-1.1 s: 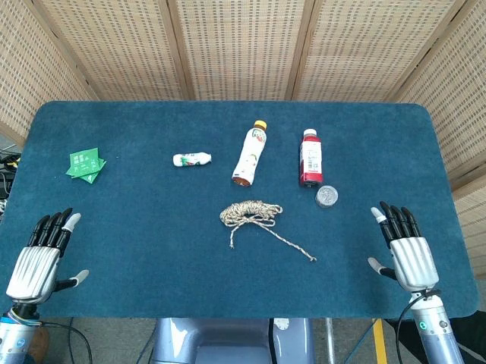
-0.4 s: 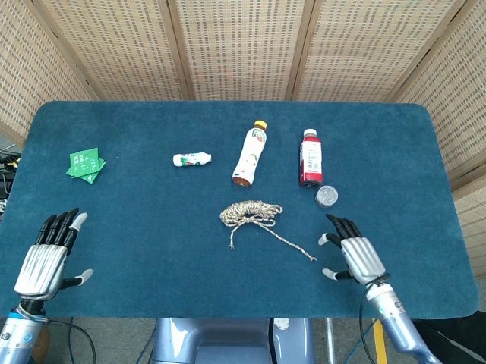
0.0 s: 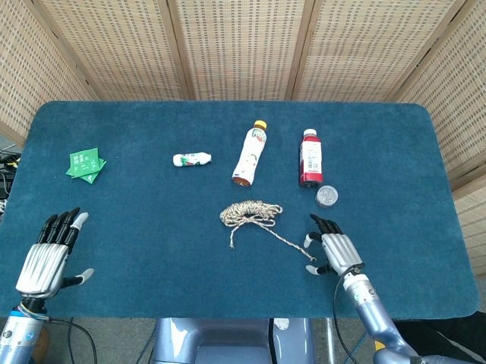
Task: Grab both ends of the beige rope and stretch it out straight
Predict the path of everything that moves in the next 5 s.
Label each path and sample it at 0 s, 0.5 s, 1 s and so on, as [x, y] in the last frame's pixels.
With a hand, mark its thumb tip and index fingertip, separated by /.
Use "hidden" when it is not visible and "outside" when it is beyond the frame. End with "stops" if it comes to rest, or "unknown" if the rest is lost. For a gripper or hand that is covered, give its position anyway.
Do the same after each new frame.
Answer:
left robot hand: [93, 271]/[87, 214] [95, 272]/[90, 216] [95, 272]/[90, 216] [96, 272]/[92, 216] [96, 272]/[91, 215] [96, 272]/[92, 215] [118, 259]/[128, 209] [165, 242]/[187, 213] [208, 238]/[223, 230] [231, 245]/[244, 242] [234, 247]/[245, 243]
right robot hand: [308, 267]/[305, 246] [303, 262]/[301, 247] [308, 262]/[307, 247] [310, 260]/[310, 250] [310, 257]/[310, 252] [310, 256]/[310, 251] [312, 251]/[311, 246] [313, 248]/[313, 244] [314, 246]/[313, 242] stops

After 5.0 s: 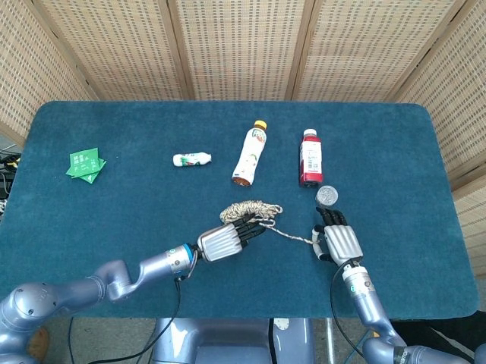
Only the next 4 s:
beige rope: [254, 215] [254, 215] [254, 215] [254, 215] [254, 215] [254, 215] [254, 214] [253, 213] [243, 214]
left robot hand: [234, 247]/[245, 243] [235, 247]/[244, 244] [234, 247]/[239, 244] [234, 246]/[237, 243] [233, 245]/[236, 243] [231, 241]/[234, 239] [209, 226]/[213, 224] [175, 207]/[178, 205] [139, 198]/[144, 195]
right robot hand: [314, 244]/[314, 240] [315, 243]/[315, 240] [316, 243]/[315, 240] [316, 243]/[315, 240] [316, 243]/[315, 240] [315, 243]/[315, 239] [327, 236]/[327, 232] [346, 224]/[346, 220] [361, 221]/[361, 216]

